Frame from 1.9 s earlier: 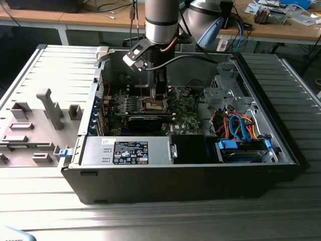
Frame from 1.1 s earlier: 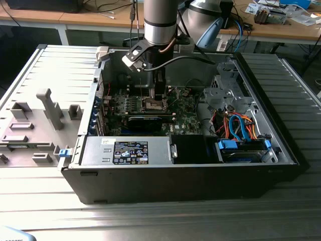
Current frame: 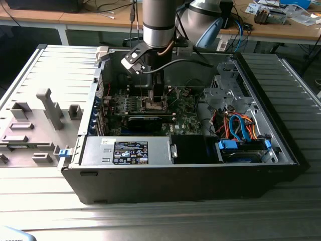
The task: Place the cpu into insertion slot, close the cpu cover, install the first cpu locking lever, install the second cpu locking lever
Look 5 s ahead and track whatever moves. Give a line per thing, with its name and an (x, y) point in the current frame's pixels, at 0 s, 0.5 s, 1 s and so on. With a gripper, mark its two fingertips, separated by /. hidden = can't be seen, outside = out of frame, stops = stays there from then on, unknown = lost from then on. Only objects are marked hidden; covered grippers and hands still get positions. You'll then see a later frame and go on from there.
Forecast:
square silver CPU: (155, 95) (155, 96) (155, 96) (155, 97) (155, 97) (155, 98) (155, 98) (155, 99) (154, 100) stops
gripper: (157, 102)/(156, 92) (157, 102)/(156, 93) (157, 103)/(156, 94) (157, 104)/(156, 94) (157, 104)/(156, 95) (157, 105)/(156, 95) (157, 105)/(156, 96) (156, 106)/(156, 97) (156, 107)/(155, 98) stops

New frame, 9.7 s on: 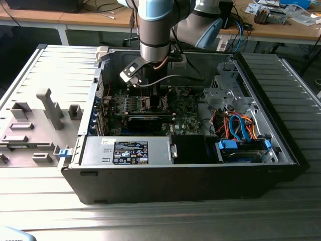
gripper: (154, 111)/(153, 100) (154, 109)/(154, 98) (154, 109)/(154, 98) (154, 106)/(154, 99) (154, 104)/(154, 100) (154, 99)/(154, 99) (154, 94)/(154, 94) (155, 91)/(155, 91) stops

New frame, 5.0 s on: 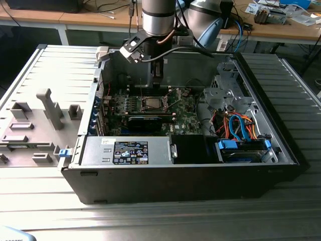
metal CPU cover frame: (174, 98) (174, 98) (174, 98) (174, 98) (174, 98) (174, 98) (174, 98) (173, 97) (164, 99) (153, 103) (153, 103)
gripper: (156, 89)/(156, 89) (161, 89)/(161, 89) (166, 89)/(166, 89) (171, 89)/(171, 89) (177, 90)/(177, 89) (184, 91)/(184, 91) (186, 94)/(186, 93) (185, 95)/(185, 95) (172, 94)/(172, 93) (159, 96)/(159, 96) (155, 99)/(155, 98)

